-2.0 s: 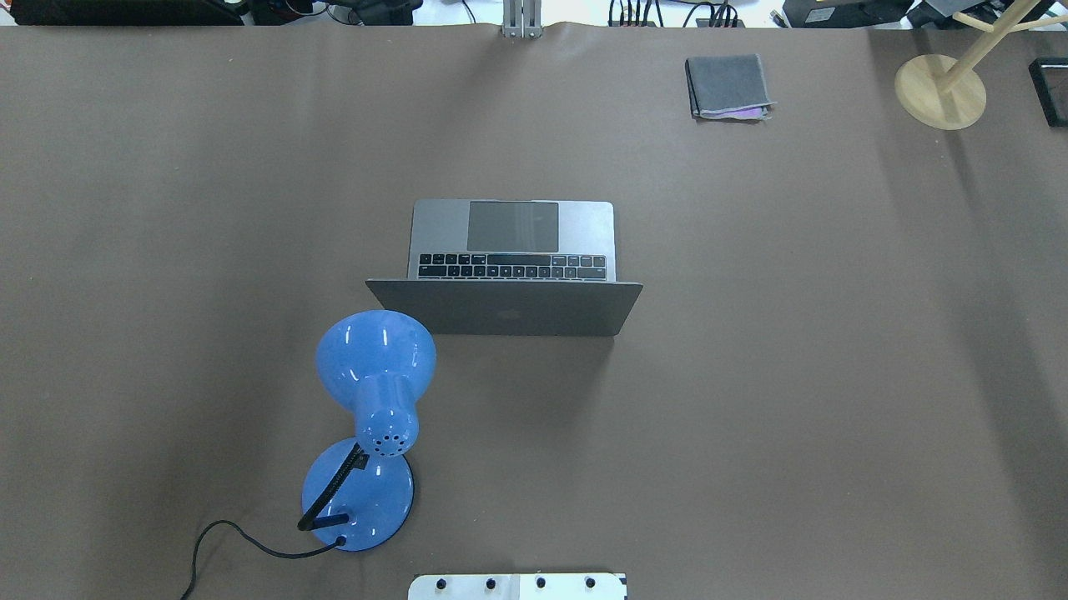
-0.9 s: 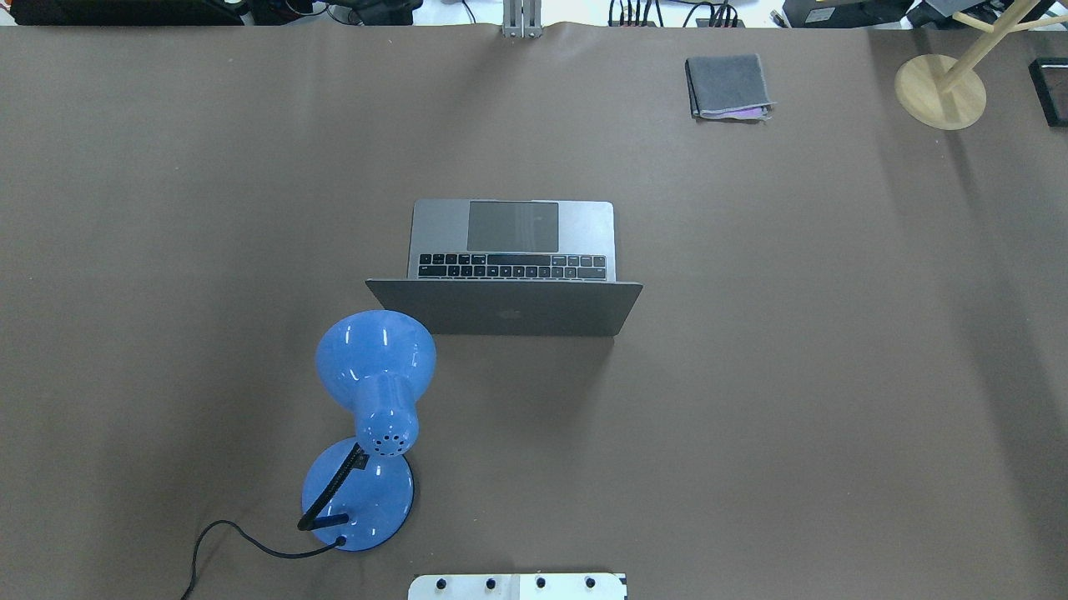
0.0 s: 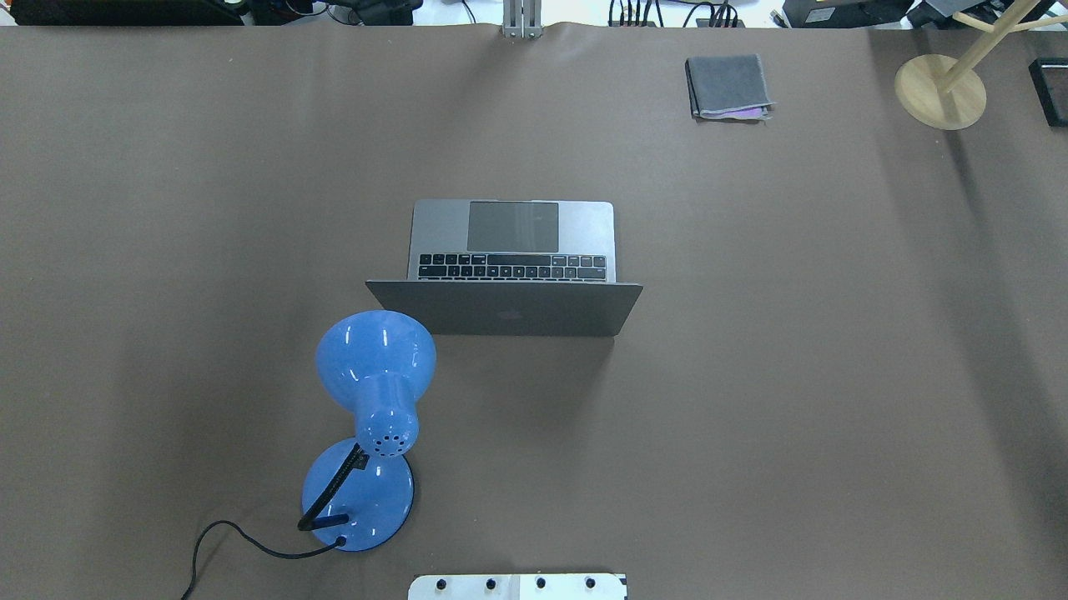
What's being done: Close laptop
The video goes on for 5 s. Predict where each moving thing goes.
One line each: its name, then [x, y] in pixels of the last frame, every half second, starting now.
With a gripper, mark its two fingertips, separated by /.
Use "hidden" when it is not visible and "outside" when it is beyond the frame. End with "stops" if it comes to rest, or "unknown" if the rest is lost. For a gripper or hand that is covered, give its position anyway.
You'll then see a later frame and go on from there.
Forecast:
robot's left gripper: outside outside outside/[1, 187] [93, 200]/[135, 211] [196, 231]/[222, 233] [253, 262]/[253, 262] [307, 305]/[307, 305] [362, 338]/[362, 338] [372, 347]/[372, 347] [380, 345]/[380, 345] [386, 339]/[386, 339]
robot's right gripper: outside outside [1045, 246]/outside [956, 280]/[1006, 287] [885, 303]/[896, 307] [819, 316]/[819, 316] [754, 329]/[754, 329] [704, 365]/[704, 365] [654, 381]/[654, 381] [634, 369]/[634, 369] [617, 335]/[617, 335]

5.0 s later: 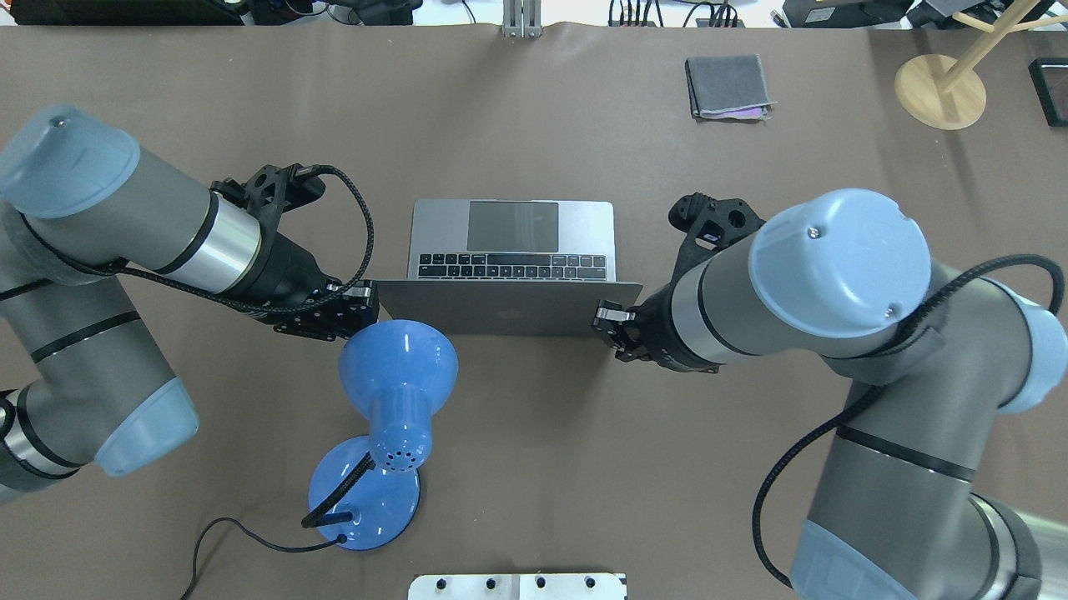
robot's left gripper: [386, 339]/[386, 339] [392, 332]/[392, 332] [393, 308]/[393, 308] [393, 273]/[393, 273] [403, 244]/[403, 244] [415, 217]/[415, 217] [422, 194]/[422, 194] [421, 183]/[421, 183] [415, 186]/[415, 186] [415, 194]/[415, 194] [416, 201]/[416, 201]
robot's right gripper: [618, 338]/[618, 338] [615, 308]/[615, 308] [610, 294]/[610, 294] [608, 266]/[608, 266] [608, 229]/[608, 229] [600, 210]/[600, 210] [603, 200]/[603, 200] [599, 195]/[599, 195] [591, 199]/[591, 199] [587, 210]/[587, 210] [589, 214]/[589, 214]

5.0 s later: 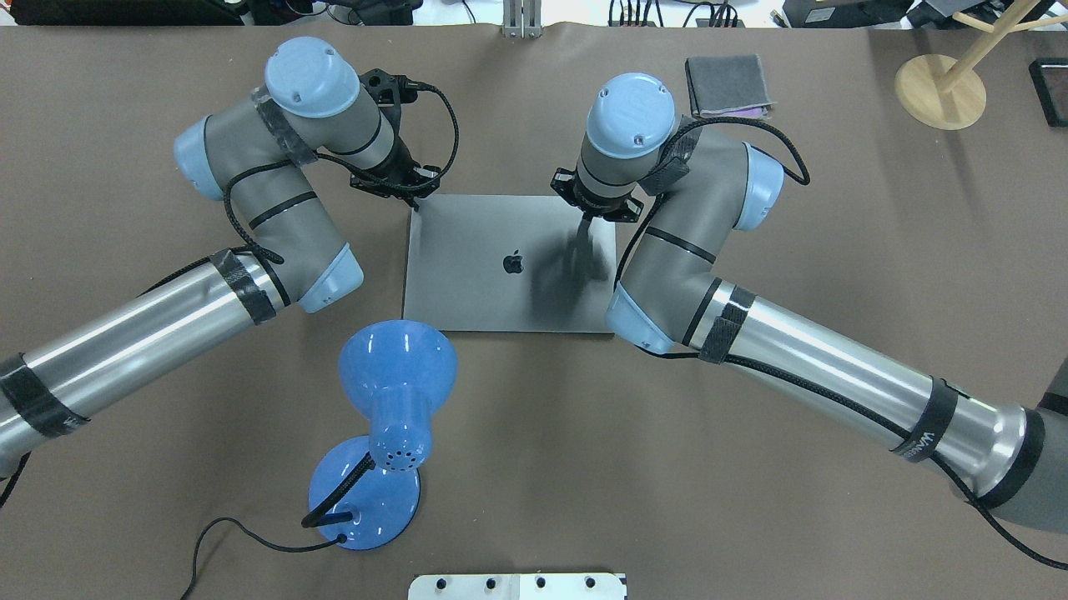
robot's left gripper: [416, 201]/[416, 201] [418, 203]/[418, 203] [425, 194]/[427, 194] [340, 184]/[386, 186] [105, 160]/[174, 178] outside outside outside outside stops
robot's right gripper: [589, 214]/[589, 214] [589, 215]/[589, 215] [599, 192]/[601, 193] [689, 183]/[733, 194] [895, 248]/[968, 250] outside outside outside outside outside outside

